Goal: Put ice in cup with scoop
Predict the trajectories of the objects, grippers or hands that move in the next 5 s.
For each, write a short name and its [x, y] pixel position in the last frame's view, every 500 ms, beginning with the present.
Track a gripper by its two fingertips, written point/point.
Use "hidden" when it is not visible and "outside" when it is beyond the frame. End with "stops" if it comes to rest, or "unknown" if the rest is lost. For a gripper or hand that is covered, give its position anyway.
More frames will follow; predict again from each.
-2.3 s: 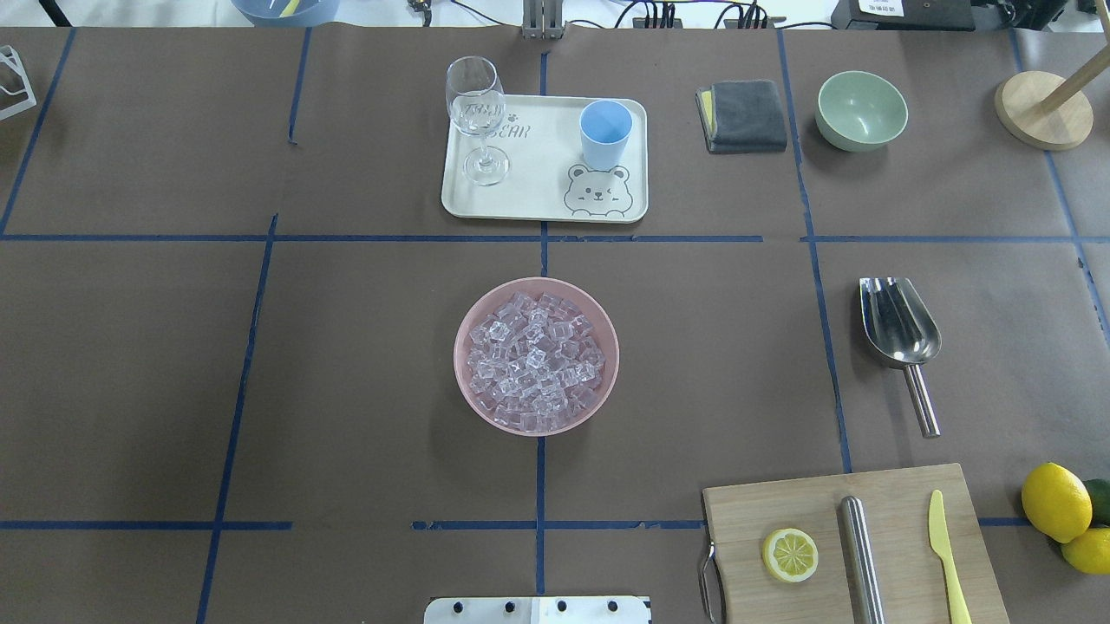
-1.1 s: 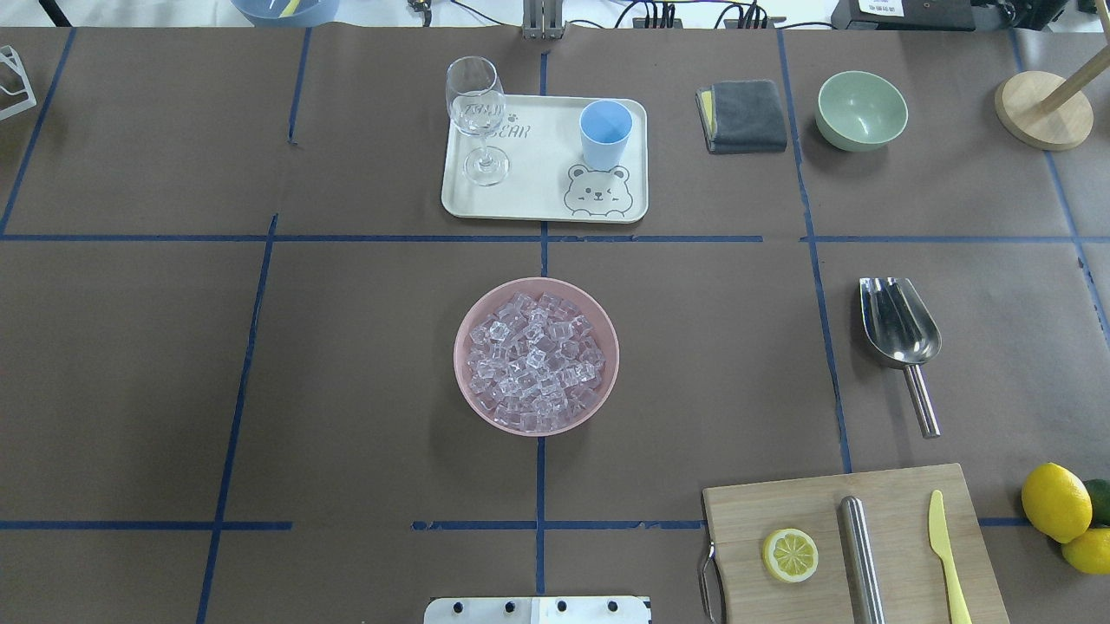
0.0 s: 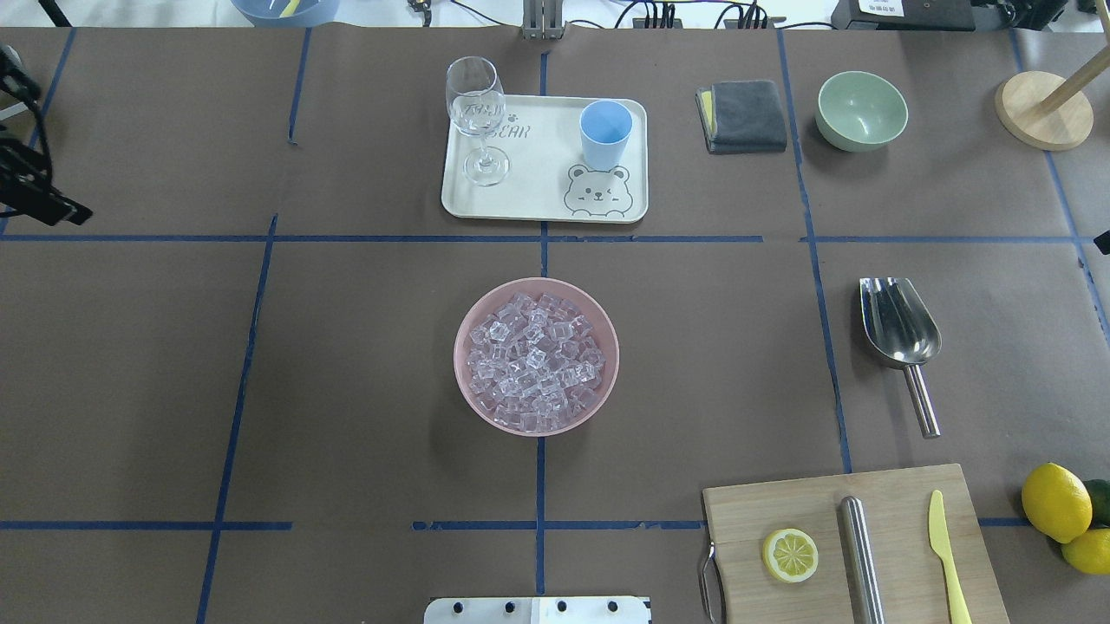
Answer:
robot's left gripper: [63, 176]/[95, 222] [287, 239]/[292, 297] [384, 289]/[383, 349] [410, 308]/[404, 369] [417, 314]/[407, 376] stops
robot's right gripper: [1100, 249]/outside [1077, 254]/outside [1035, 261]/[1096, 251] [963, 287]/[1027, 282] [925, 335]/[990, 328] [904, 375]/[971, 374] [891, 391]/[958, 390] [890, 402]/[949, 400] [889, 404]/[938, 401] [889, 402]/[932, 398] [901, 402]/[917, 401]

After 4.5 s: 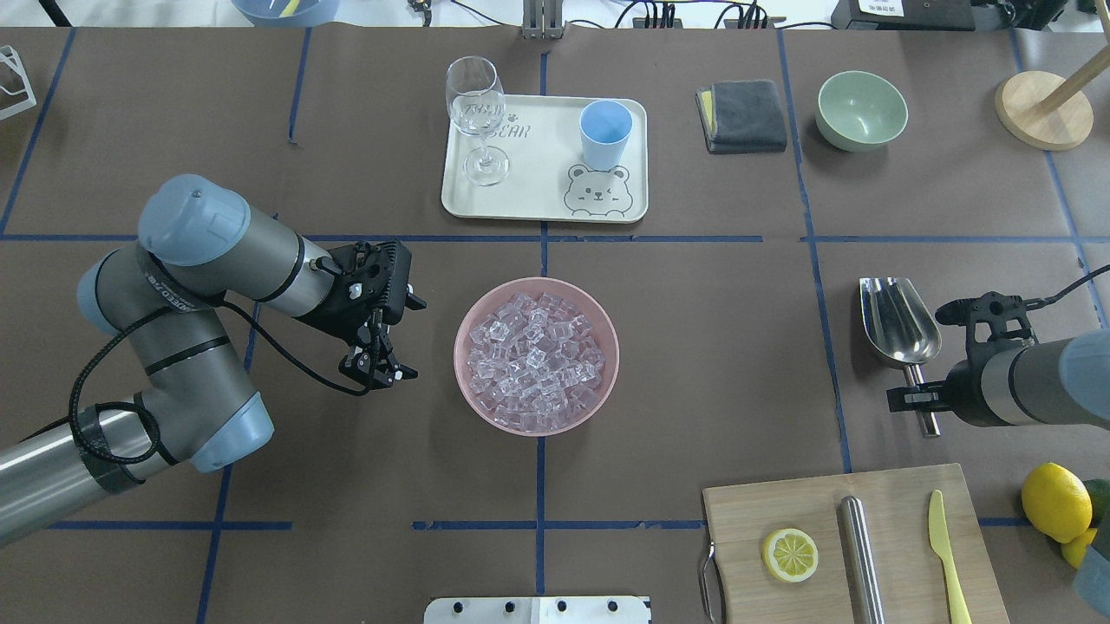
metal scoop: [904, 341] [897, 341] [893, 337] [845, 330] [788, 324] [715, 328] [682, 337] [658, 343] [651, 340] [649, 333] [643, 329]
robot's right gripper: [890, 402]/[931, 399] [902, 402]/[917, 401] [907, 401]/[922, 399] [893, 400]/[907, 394] [833, 385]/[845, 375] [766, 388]/[778, 376] [742, 383]/[754, 366] [730, 375]/[737, 356] [718, 353]/[723, 333] [697, 338]/[702, 319] [694, 329]/[698, 309]

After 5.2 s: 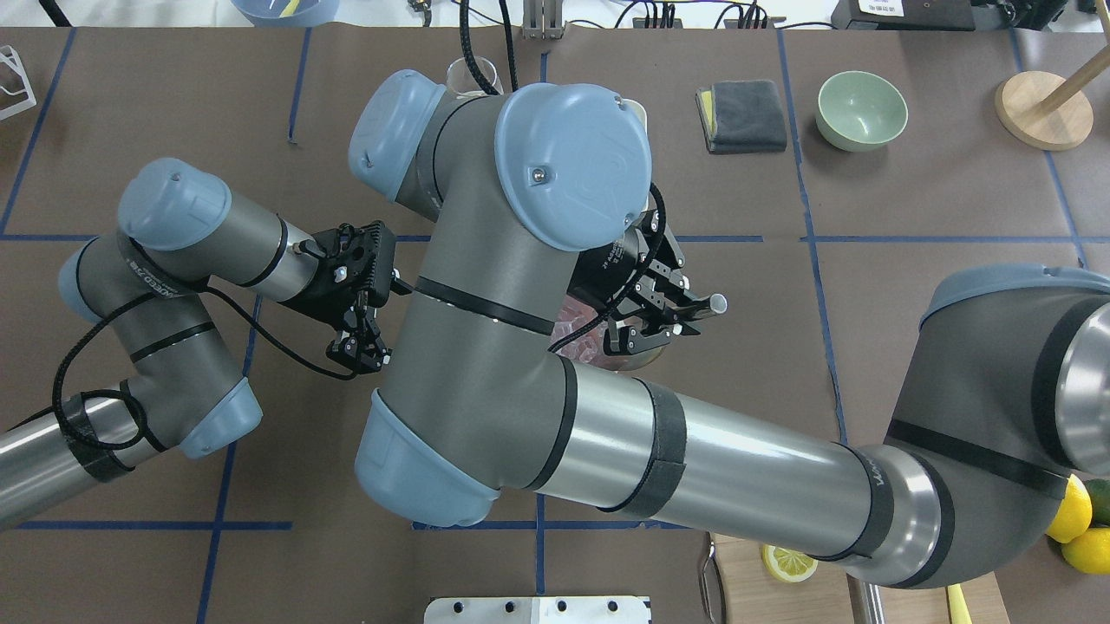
metal scoop: [642, 329] [632, 342] [618, 352] [610, 359] [608, 365] [611, 365] [612, 361] [606, 363] [597, 370] stops
robot's left gripper: [406, 299]/[398, 360] [406, 299]/[397, 360] [406, 299]/[397, 361] [407, 298]/[398, 360] [408, 296]/[400, 358] [408, 288]/[400, 350] [406, 278]/[398, 341] [404, 272]/[396, 336] stops
robot's right gripper: [693, 332]/[696, 312] [684, 346]/[687, 326] [666, 356]/[670, 337] [651, 367]/[655, 349] [671, 382]/[674, 365] [676, 384]/[679, 367] [676, 377]/[680, 362] [669, 379]/[672, 363] [658, 392]/[662, 376] [671, 400]/[675, 384] [661, 397]/[665, 381]

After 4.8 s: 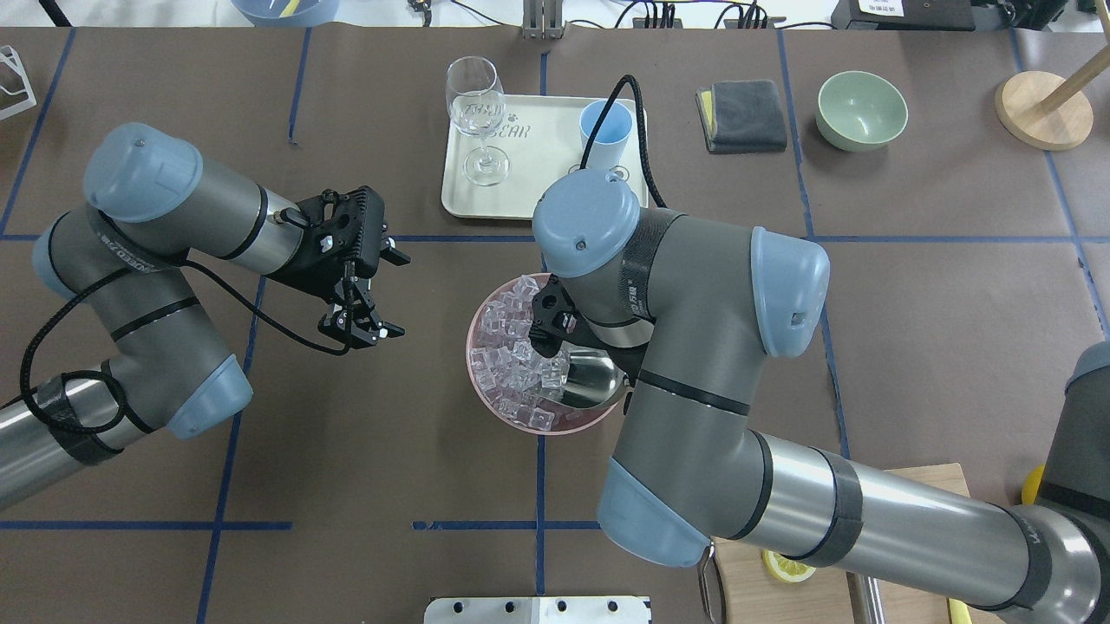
metal scoop: [600, 380] [589, 373] [585, 376] [582, 379] [580, 383] [568, 387] [558, 376] [555, 368] [556, 362] [559, 358] [575, 347]
robot's right gripper: [667, 399]/[671, 383] [651, 394]/[656, 378] [645, 397]/[649, 382] [643, 401]/[648, 386] [647, 410]/[652, 394] [638, 420]/[643, 405] [630, 415]/[635, 400] [618, 406]/[624, 392] [623, 405]/[629, 390] [628, 403]/[635, 388] [641, 401]/[648, 387]

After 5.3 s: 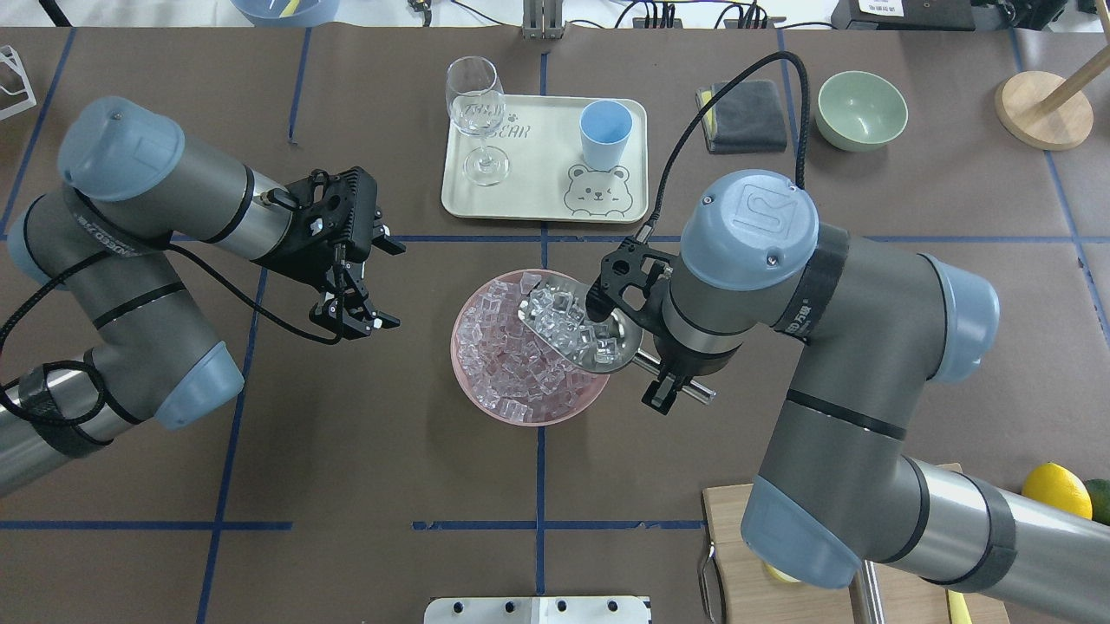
metal scoop: [598, 331] [624, 287] [655, 227] [666, 187] [672, 159] [673, 144] [672, 134] [669, 128] hidden hidden hidden
robot's right gripper: [664, 390]/[673, 375] [676, 357]/[688, 345] [699, 298]/[712, 288] [699, 253]/[713, 245] [707, 221]/[719, 213] [708, 195]/[720, 185] [728, 180]/[738, 169] [739, 170]/[749, 158] [738, 164]/[747, 152] [736, 152]/[745, 140] [738, 140]/[746, 127]

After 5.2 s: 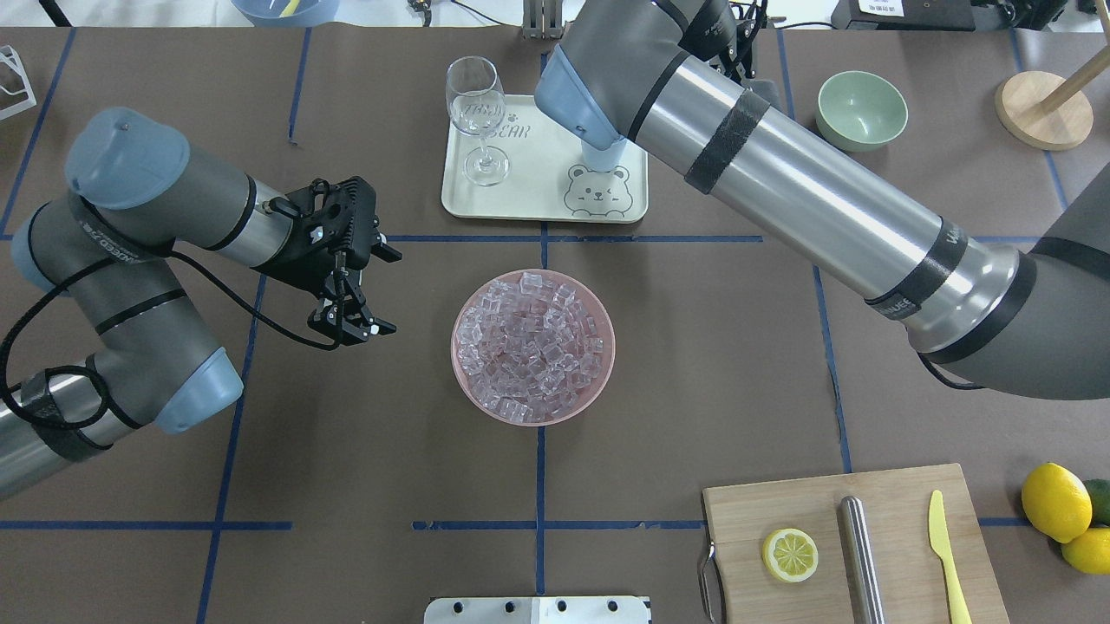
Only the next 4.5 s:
metal scoop: hidden hidden [768, 149] [817, 176] [874, 228] [886, 282] [890, 319] [887, 340] stops
robot's left gripper: [395, 265]/[388, 330] [394, 266]/[387, 331] [393, 264]/[385, 329] [373, 251]/[366, 315] [337, 232]/[336, 294] [265, 207]/[275, 262] [216, 195]/[231, 248] [210, 198]/[226, 251] [210, 199]/[225, 251] [195, 194]/[213, 247]
robot's right gripper: [739, 138]/[747, 124] [733, 145]/[741, 131] [775, 185]/[786, 174] [853, 234]/[868, 226] [915, 294]/[932, 290] [897, 349]/[913, 348] [892, 396]/[908, 395] [889, 411]/[905, 410] [885, 414]/[917, 412] [890, 397]/[960, 395]

